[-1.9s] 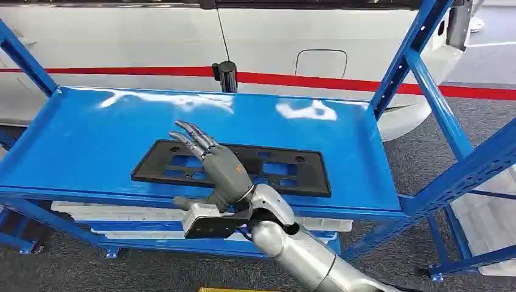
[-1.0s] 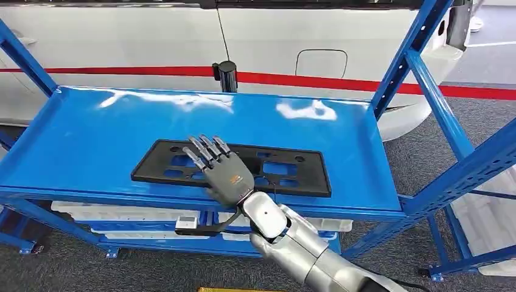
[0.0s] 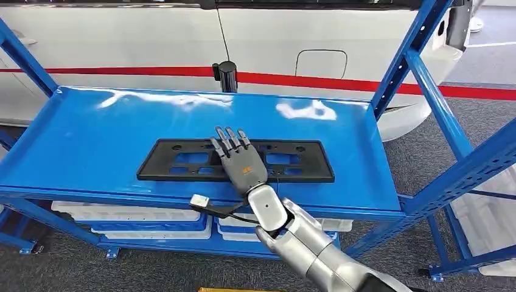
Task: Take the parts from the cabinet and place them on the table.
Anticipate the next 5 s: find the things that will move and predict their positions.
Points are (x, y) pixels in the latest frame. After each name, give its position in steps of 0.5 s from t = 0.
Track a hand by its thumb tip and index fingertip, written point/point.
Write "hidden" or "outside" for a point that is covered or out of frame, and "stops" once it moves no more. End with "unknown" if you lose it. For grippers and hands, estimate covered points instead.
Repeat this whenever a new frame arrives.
black license plate holder: (236, 161) (237, 156) (238, 153) (238, 153) (238, 153) (284, 99) (318, 67) (331, 61) (325, 66) (312, 73) (299, 81)
five-fingered robot hand: (229, 175)/(211, 139) (232, 168)/(220, 148) (234, 165)/(225, 154) (234, 165)/(225, 154) (234, 165)/(225, 154) (271, 124)/(278, 124) (283, 115)/(306, 113) (278, 127)/(307, 118) (279, 127)/(307, 117) (279, 123)/(308, 114) (280, 120)/(308, 111)

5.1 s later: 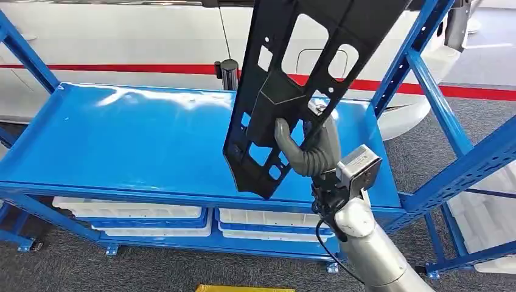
black license plate holder: (296, 82) (297, 82) (298, 82) (300, 83) (303, 84) (304, 84) (302, 89) stops
five-fingered robot hand: (281, 119)/(308, 111) (281, 122)/(308, 111) (281, 125)/(308, 112) (282, 127)/(310, 114) (284, 128)/(312, 116) (286, 129)/(313, 118) (284, 132)/(311, 120) (285, 133)/(311, 121) stops

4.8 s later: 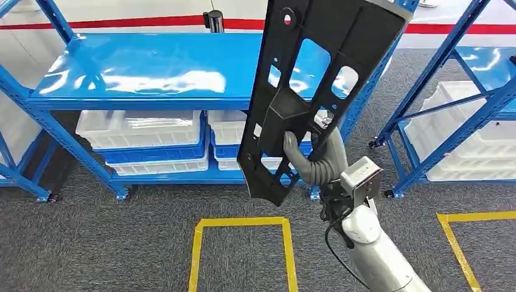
black license plate holder: (306, 90) (304, 92) (302, 95) (301, 97) (300, 99) (302, 107) (278, 185) (282, 243) (290, 252) (316, 163) (337, 110)
five-fingered robot hand: (289, 133)/(314, 120) (288, 136)/(314, 123) (287, 138)/(313, 125) (287, 139)/(312, 126) (286, 141)/(311, 128) (289, 148)/(312, 136) (275, 199)/(290, 191) (279, 249)/(289, 238) (287, 254)/(297, 249) (297, 191)/(313, 189) (306, 161)/(324, 161)

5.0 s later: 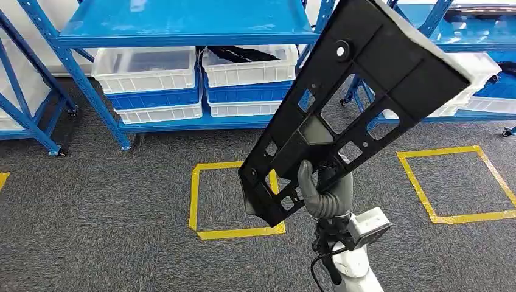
black license plate holder: (337, 110) (325, 117) (321, 120) (316, 123) (312, 126) (304, 132) (297, 138) (292, 146) (288, 151) (278, 143) (260, 134)
five-fingered robot hand: (306, 161)/(324, 161) (293, 173)/(319, 167) (292, 175)/(318, 168) (291, 178)/(318, 170) (289, 181)/(317, 171) (285, 185)/(311, 174) (281, 190)/(306, 178) (278, 197)/(302, 185) (279, 205)/(302, 192) (273, 199)/(296, 187) (258, 192)/(280, 178)
human hand: outside outside outside outside outside outside outside outside (24, 65)/(27, 61) (72, 46)/(76, 43) (130, 31)/(134, 28)

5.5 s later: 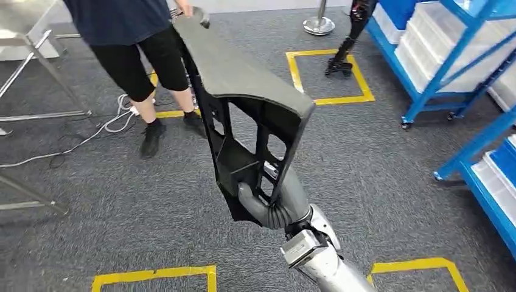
black license plate holder: (240, 126) (232, 127) (226, 125) (223, 125) (217, 125) (215, 125) (215, 125) (210, 127) (206, 129) (202, 131) (200, 132)
five-fingered robot hand: (242, 184)/(263, 169) (236, 186)/(256, 169) (232, 184)/(251, 167) (231, 184)/(250, 167) (228, 183)/(246, 167) (228, 183)/(246, 167) (228, 183)/(246, 167) (227, 184)/(245, 168) stops
human hand: (188, 17)/(192, 15) (256, 13)/(260, 10) (299, 15)/(303, 13) (364, 26)/(369, 24) (419, 37)/(426, 35) (470, 53)/(479, 52) (499, 63)/(509, 63) (499, 63)/(509, 64) (501, 65)/(511, 66) (504, 70)/(513, 71) outside

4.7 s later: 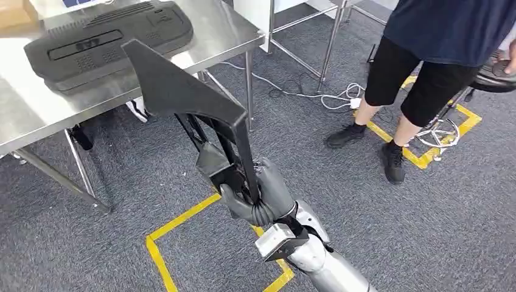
black license plate holder: (201, 131) (199, 133) (196, 131) (193, 136) (192, 139) (190, 137) (192, 136) (189, 132) (184, 126) (210, 115) (215, 110)
five-fingered robot hand: (223, 185)/(244, 169) (223, 186)/(244, 170) (222, 187)/(244, 170) (222, 188)/(244, 172) (223, 190)/(244, 173) (221, 189)/(243, 172) (222, 188)/(244, 172) (221, 183)/(240, 166) (221, 157)/(223, 142) (223, 131)/(214, 117) (223, 124)/(213, 111)

